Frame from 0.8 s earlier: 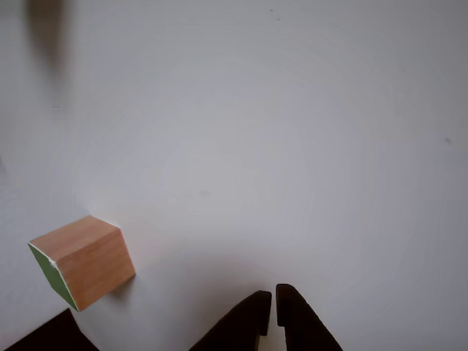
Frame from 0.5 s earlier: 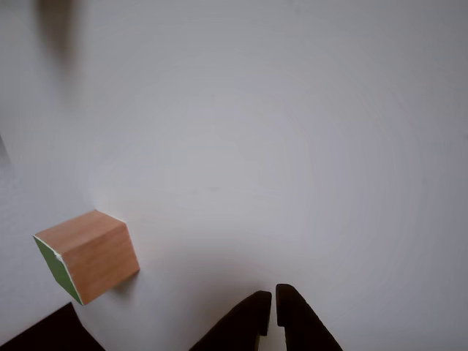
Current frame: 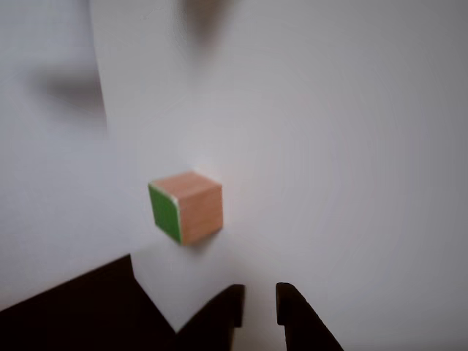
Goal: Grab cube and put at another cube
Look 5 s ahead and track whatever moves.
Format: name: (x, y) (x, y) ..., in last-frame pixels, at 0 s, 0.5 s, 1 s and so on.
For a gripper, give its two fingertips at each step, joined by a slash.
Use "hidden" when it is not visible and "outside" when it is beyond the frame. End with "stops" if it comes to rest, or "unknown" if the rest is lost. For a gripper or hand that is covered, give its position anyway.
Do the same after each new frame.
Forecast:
wooden cube with green face: (187, 207) (224, 192) (211, 184) (188, 212) (182, 238) (179, 268) (190, 292) (199, 301) stops
black gripper: (242, 286)/(279, 284) (152, 279)/(280, 281) (86, 290)/(280, 281) (80, 291)/(280, 281) (81, 291)/(280, 281) (82, 290)/(280, 281) (110, 285)/(280, 281) (126, 282)/(280, 281) stops

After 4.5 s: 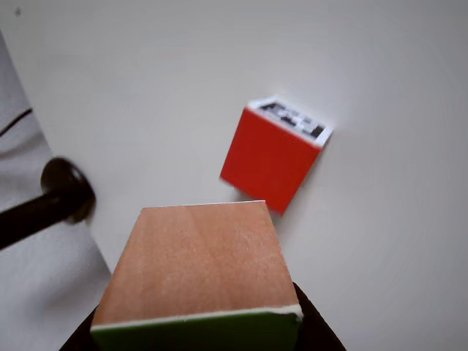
wooden cube with green face: (199, 301) (198, 299) (198, 298) (195, 290) (185, 252) (175, 215) (127, 41) hidden hidden hidden hidden
black gripper: (126, 282)/(280, 281) (125, 282)/(280, 281) (124, 282)/(280, 281) (118, 283)/(280, 281) (94, 288)/(280, 280) (70, 293)/(280, 279) (70, 293)/(280, 280) (154, 283)/(279, 283) (265, 292)/(279, 285) stops

